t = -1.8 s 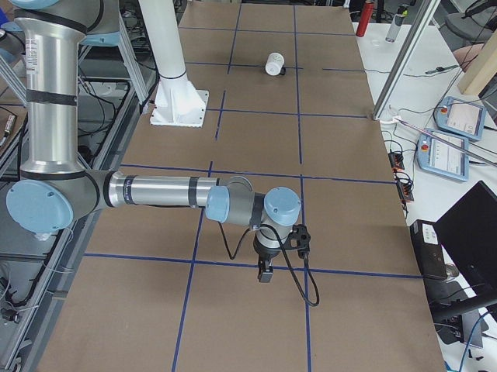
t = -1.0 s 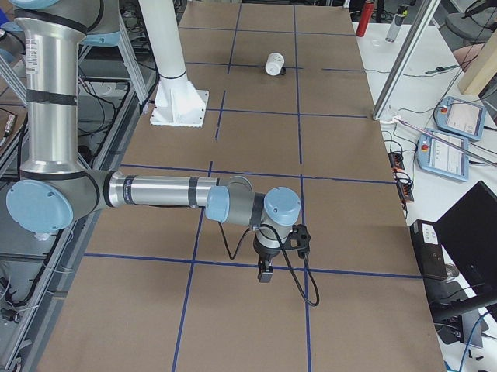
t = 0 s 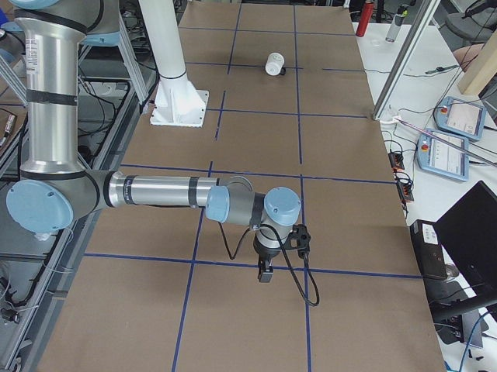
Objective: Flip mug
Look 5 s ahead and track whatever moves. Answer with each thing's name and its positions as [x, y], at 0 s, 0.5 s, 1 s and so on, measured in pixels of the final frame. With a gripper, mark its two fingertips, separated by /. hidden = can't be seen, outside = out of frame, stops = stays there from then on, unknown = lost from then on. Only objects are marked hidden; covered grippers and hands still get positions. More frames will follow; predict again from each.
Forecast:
robot's left gripper: [276, 1]/[274, 4] [274, 17]/[275, 19] [277, 30]/[280, 29] [283, 47]/[288, 43] [279, 51]/[283, 44] [274, 51]/[277, 43] [274, 54]/[277, 46] [274, 58]/[277, 51] [273, 61]/[275, 54] [271, 63]/[273, 55] [270, 64]/[272, 58]

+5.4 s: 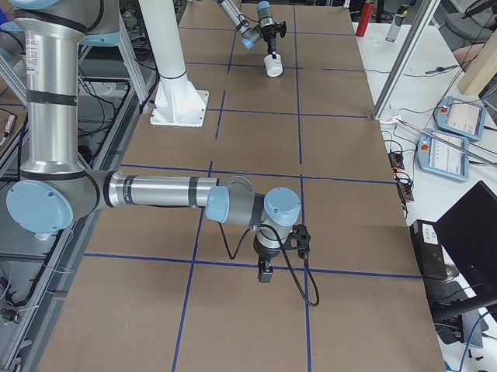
white mug: [273, 66] [275, 66] [277, 66] [280, 68] [286, 74] [285, 89] [283, 96] [279, 99] [276, 101] [272, 103] [269, 104]
robot's left gripper: [271, 62]/[271, 61] [270, 59]/[271, 58] [272, 59]/[272, 58] [280, 63]/[281, 62] [287, 73]/[287, 73] [286, 86]/[287, 86] [284, 98]/[285, 98] [283, 103]/[283, 103] [277, 106]/[277, 107] [274, 106]/[274, 107] [269, 108]/[270, 109]

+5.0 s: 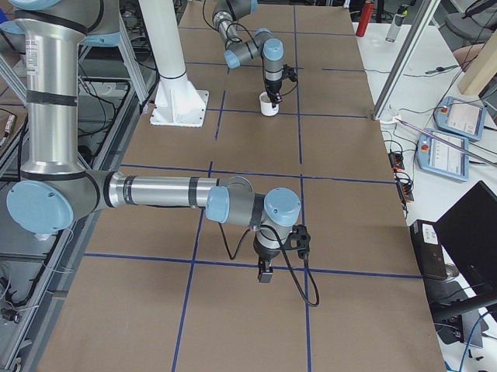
robot's left gripper: [270, 108]/[270, 109] [269, 109]/[269, 109] [268, 109]/[268, 110] [266, 107]/[268, 112] [263, 96]/[270, 106] [268, 74]/[271, 84] [277, 46]/[277, 55] [278, 22]/[275, 30] [271, 1]/[267, 8] outside outside

